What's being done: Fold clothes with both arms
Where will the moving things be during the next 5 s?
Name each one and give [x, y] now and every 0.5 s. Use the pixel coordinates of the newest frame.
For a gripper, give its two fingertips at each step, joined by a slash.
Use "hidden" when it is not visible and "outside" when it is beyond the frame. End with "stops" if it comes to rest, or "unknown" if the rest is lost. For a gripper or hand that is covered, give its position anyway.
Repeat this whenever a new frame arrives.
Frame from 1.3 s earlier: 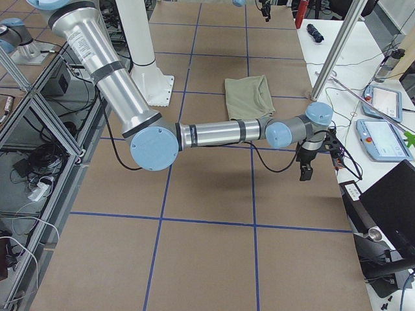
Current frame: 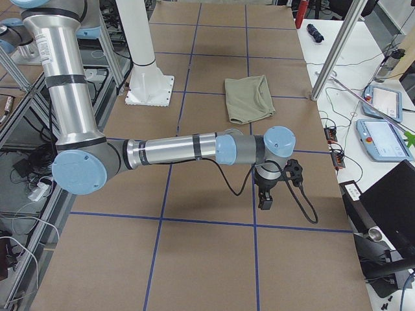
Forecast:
robot's right gripper: [257, 184]/[261, 206] [249, 185]/[253, 207] [239, 183]/[242, 205] [239, 178]/[242, 199] [239, 177]/[242, 198] [239, 180]/[243, 201] stops

